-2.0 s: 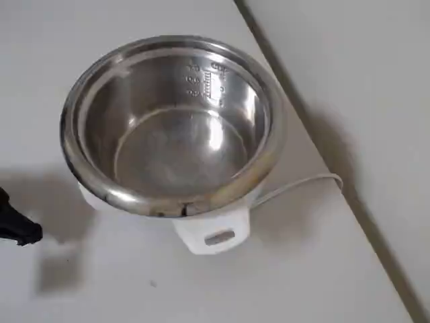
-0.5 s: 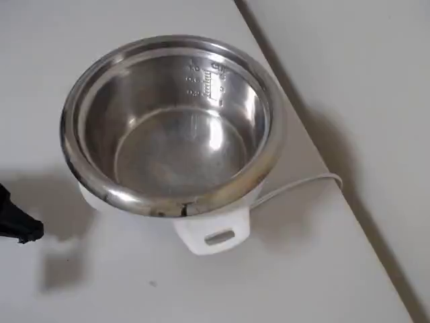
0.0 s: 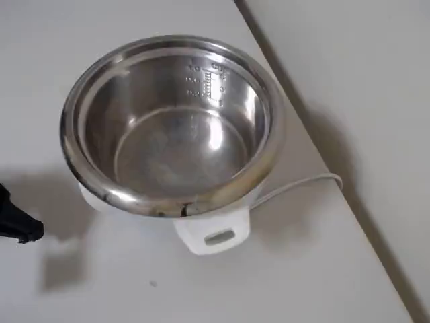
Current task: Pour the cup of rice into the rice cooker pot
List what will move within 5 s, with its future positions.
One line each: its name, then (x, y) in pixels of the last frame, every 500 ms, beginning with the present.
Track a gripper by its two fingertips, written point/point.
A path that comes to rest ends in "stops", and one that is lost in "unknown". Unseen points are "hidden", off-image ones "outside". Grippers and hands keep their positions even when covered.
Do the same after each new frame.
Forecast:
black robot gripper: (42, 232)/(41, 226) (42, 232)/(41, 226) (43, 231)/(42, 224) (41, 201)/(36, 190) (34, 135)/(19, 110) (65, 132)/(46, 108) (97, 130)/(73, 105) (109, 128)/(82, 105) (116, 126)/(88, 106) (117, 108)/(86, 90) (114, 79)/(80, 61)

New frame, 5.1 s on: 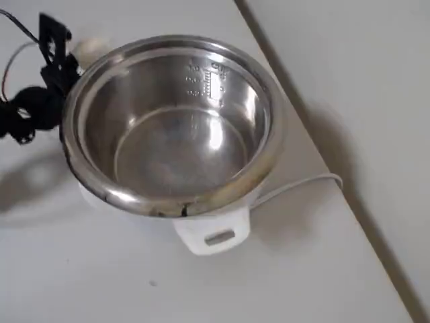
clear plastic cup: (92, 54) (81, 11) (105, 13) (137, 26) (164, 38) (170, 49) (176, 60) (134, 58) (93, 55) hidden hidden
white rice: (93, 57) (82, 15) (106, 25) (140, 48) (168, 74) (172, 116) (177, 157) stops
black robot gripper: (113, 73)/(79, 56) (108, 25)/(58, 9) (127, 22)/(90, 0) (150, 31)/(135, 0) (171, 40)/(174, 4) (177, 49)/(188, 23) (184, 59)/(203, 42) (147, 66)/(140, 48) (111, 73)/(77, 53) (100, 86)/(59, 66) (108, 103)/(70, 84)

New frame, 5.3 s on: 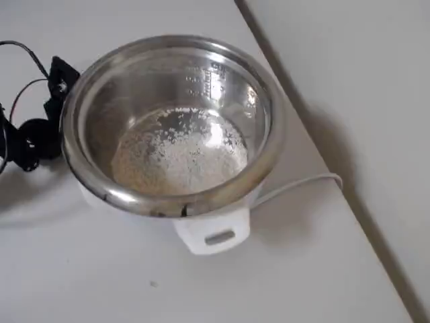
black robot gripper: (112, 114)/(77, 95) (115, 120)/(79, 99) (114, 119)/(74, 94) (95, 83)/(41, 58) (76, 67)/(12, 47) (57, 129)/(0, 138) (53, 136)/(31, 174) (48, 161)/(38, 190) (42, 192)/(40, 200) (41, 198)/(40, 203) (41, 198)/(40, 203)

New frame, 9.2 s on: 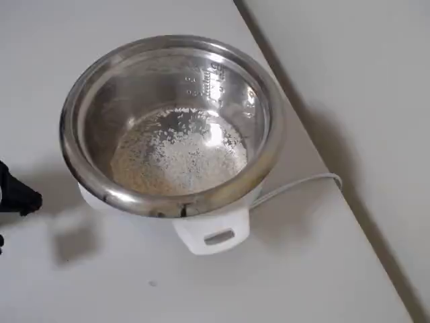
black robot gripper: (41, 198)/(40, 203) (41, 198)/(40, 203) (43, 197)/(42, 202) (48, 196)/(48, 201) (54, 195)/(53, 200) (59, 190)/(59, 195) (62, 187)/(62, 192) stops

